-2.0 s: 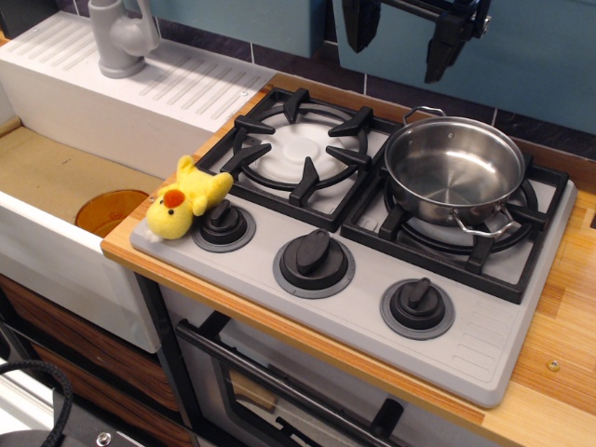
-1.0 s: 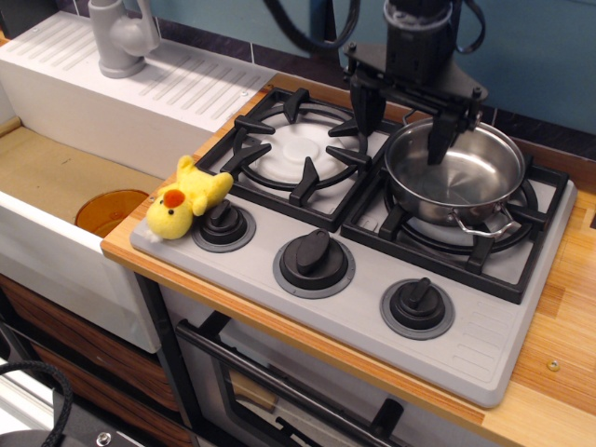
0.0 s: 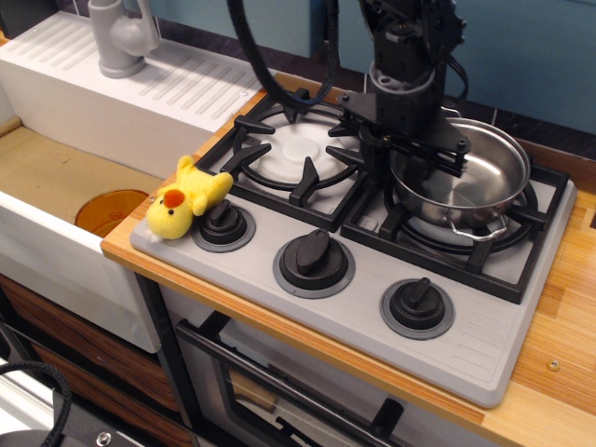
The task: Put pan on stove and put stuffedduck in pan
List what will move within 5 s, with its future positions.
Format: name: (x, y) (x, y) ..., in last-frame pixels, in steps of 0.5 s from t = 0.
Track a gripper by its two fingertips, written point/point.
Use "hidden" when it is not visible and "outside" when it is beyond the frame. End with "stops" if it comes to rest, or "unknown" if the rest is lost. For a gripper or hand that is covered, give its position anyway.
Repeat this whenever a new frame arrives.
steel pan: (460, 175) (455, 188) (446, 145) (373, 90) (332, 61) (307, 98) (309, 126) (309, 133) stops
black robot gripper: (378, 177)/(411, 186) (379, 168)/(397, 179) (371, 115)/(386, 126) (305, 67)/(319, 75) (269, 43)/(282, 50) (251, 81)/(262, 89) (256, 102)/(269, 110) (238, 81)/(281, 105) (253, 43)/(302, 75) (238, 46)/(288, 78) (182, 66)/(237, 94)

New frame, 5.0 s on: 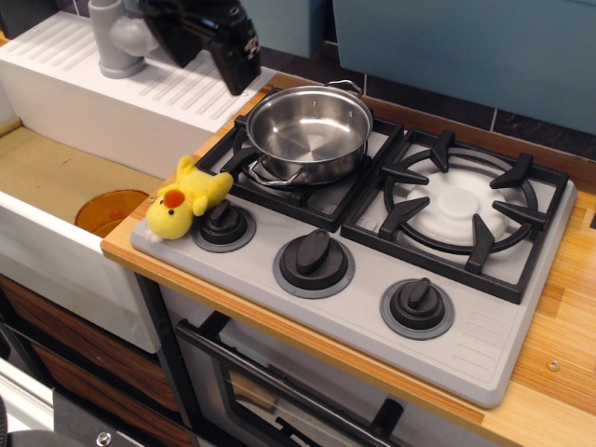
yellow stuffed duck: (186, 198) (186, 198) (186, 198) (188, 198) (187, 187) (179, 163) (157, 101) (174, 4) (250, 4) (302, 111) (337, 133)
black robot gripper: (182, 66)/(237, 94) (162, 117)/(211, 149) (142, 169)/(186, 203) (152, 200)/(180, 230) (168, 207)/(189, 232) (170, 181)/(193, 201) (138, 119)/(164, 142) (166, 22)/(188, 41) (238, 20)/(258, 40) (235, 34)/(293, 61) (235, 25)/(293, 52)

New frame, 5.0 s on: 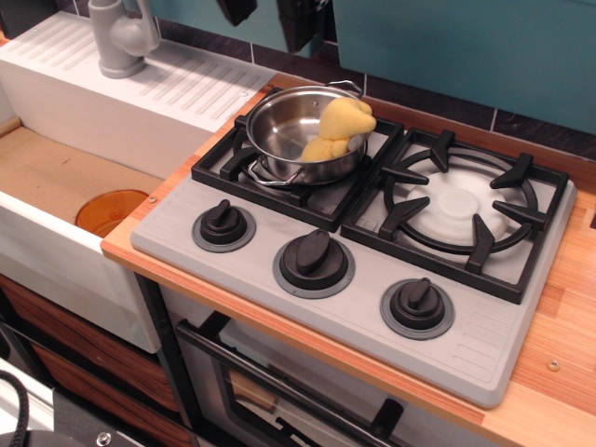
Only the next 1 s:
black robot gripper: (235, 25)/(293, 52) (270, 30)/(334, 57) (305, 28)/(377, 53)

